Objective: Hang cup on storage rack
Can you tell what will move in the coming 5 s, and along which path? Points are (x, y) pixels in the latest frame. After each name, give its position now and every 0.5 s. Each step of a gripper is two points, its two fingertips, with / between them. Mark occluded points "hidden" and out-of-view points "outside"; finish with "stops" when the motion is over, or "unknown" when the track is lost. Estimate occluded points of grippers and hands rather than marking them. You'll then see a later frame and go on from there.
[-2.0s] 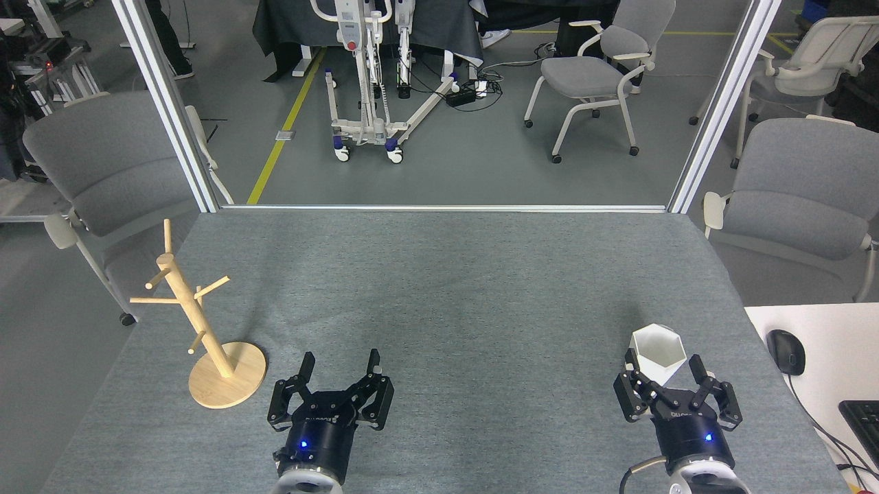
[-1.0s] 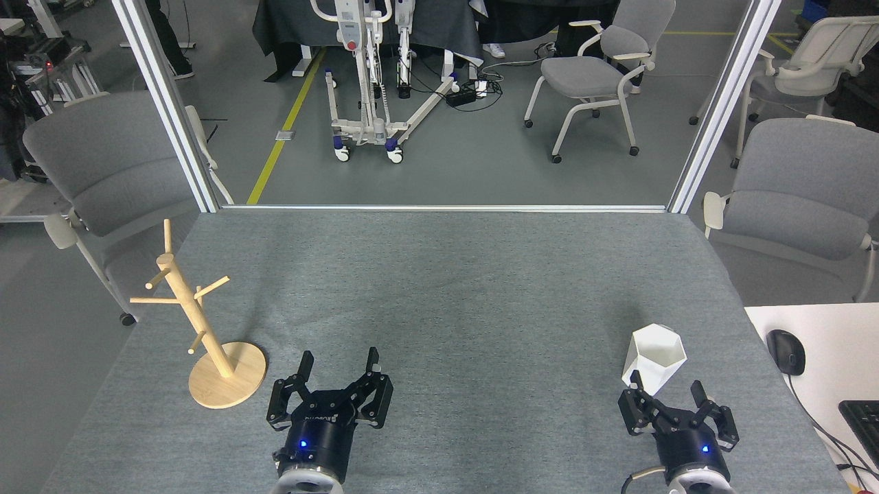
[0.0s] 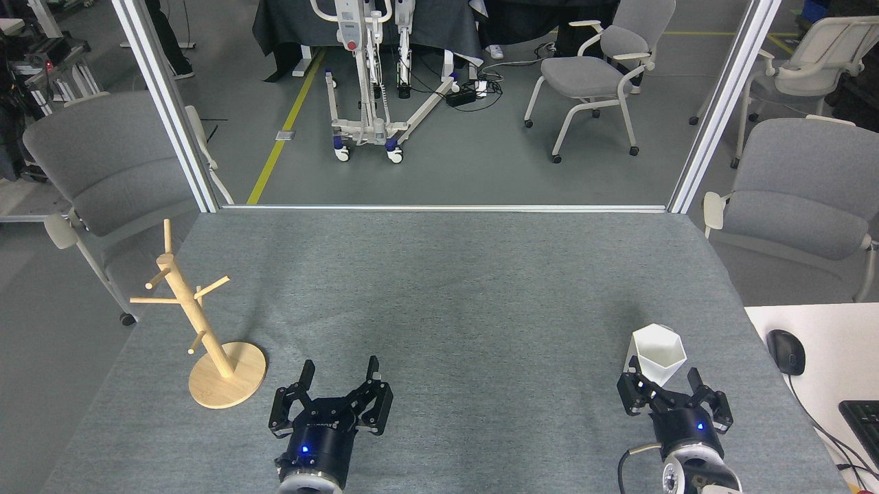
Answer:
white hexagonal cup: (654, 358) (654, 358) (654, 358) (654, 358) (654, 358) (653, 357) (659, 351) (656, 320) (616, 277) (568, 270) (535, 287)
robot's left gripper: (304, 359)/(362, 353) (297, 361)/(355, 353) (291, 361)/(350, 353) (284, 361)/(343, 352) (282, 362)/(340, 352) (280, 356)/(338, 346) (286, 328)/(345, 320) (314, 323)/(373, 325) (421, 375)/(471, 419) (472, 322)/(518, 364) (462, 307)/(506, 346)
robot's right gripper: (688, 371)/(634, 363) (686, 370)/(633, 361) (683, 364)/(630, 355) (678, 357)/(626, 348) (679, 351)/(627, 343) (661, 343)/(642, 340) (658, 340)/(650, 339) (684, 287)/(678, 287) (646, 242)/(643, 242) (568, 245)/(565, 245) (542, 265)/(540, 264)

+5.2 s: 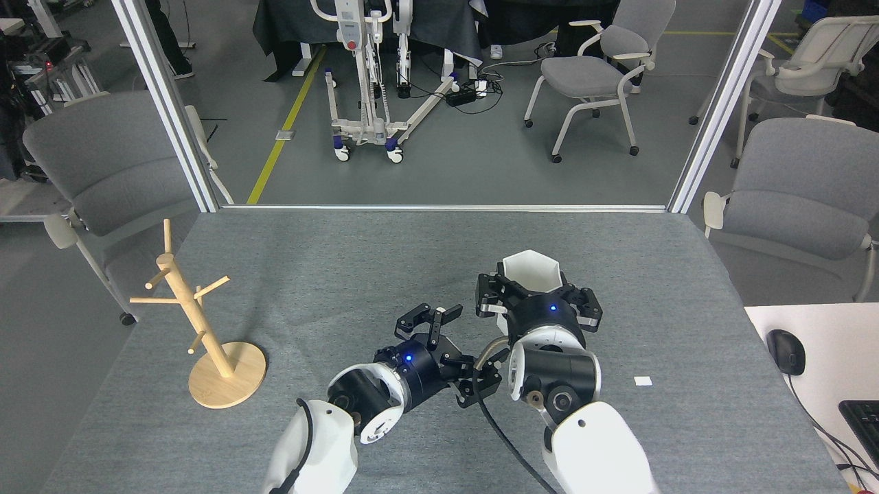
white hexagonal cup: (527, 292) (511, 303) (503, 314) (506, 322) (503, 326) (500, 323) hidden (426, 361) (353, 376) (182, 425) (76, 366)
robot's left gripper: (461, 304)/(504, 342) (477, 299)/(519, 340) (499, 298)/(541, 336) (521, 325)/(521, 325) (518, 328)/(518, 328) (515, 329)/(515, 329) (505, 351)/(505, 351) (481, 366)/(481, 366) (370, 375)/(370, 375) (193, 427)/(193, 427) (90, 345)/(90, 345)
robot's right gripper: (529, 272)/(528, 272) (513, 286)/(511, 286) (503, 293)/(503, 293) (506, 310)/(506, 310) (525, 319)/(482, 311) (527, 321)/(465, 313) (515, 297)/(451, 293) (580, 245)/(512, 236) (729, 349)/(665, 348) (731, 350)/(664, 351) (730, 326)/(665, 327)

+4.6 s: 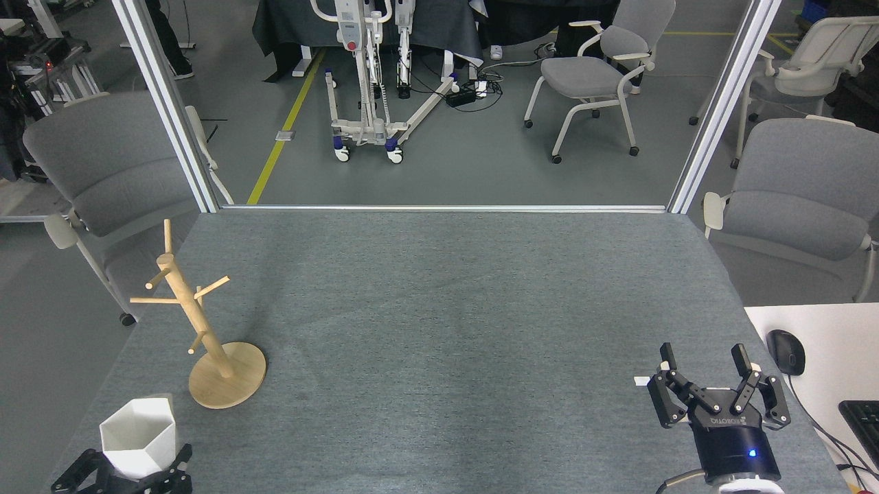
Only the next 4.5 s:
white hexagonal cup: (141, 438) (58, 346) (86, 321) (110, 318) (123, 321) (128, 324) (131, 325) (153, 333) stops
robot's left gripper: (161, 427)/(161, 427) (71, 335)/(71, 335) (96, 311)/(96, 311) (121, 311)/(121, 311) (95, 312)/(158, 329) (102, 316)/(166, 331) (93, 308)/(158, 324) (123, 313)/(184, 331) (113, 314)/(176, 327) (111, 373)/(172, 387)
robot's right gripper: (732, 347)/(666, 349) (727, 320)/(663, 321) (725, 318)/(662, 318) (698, 329)/(638, 332) (692, 328)/(632, 331) (692, 329)/(633, 331) (694, 330)/(635, 332) (681, 330)/(622, 331) (677, 328)/(619, 329) (674, 328)/(616, 329)

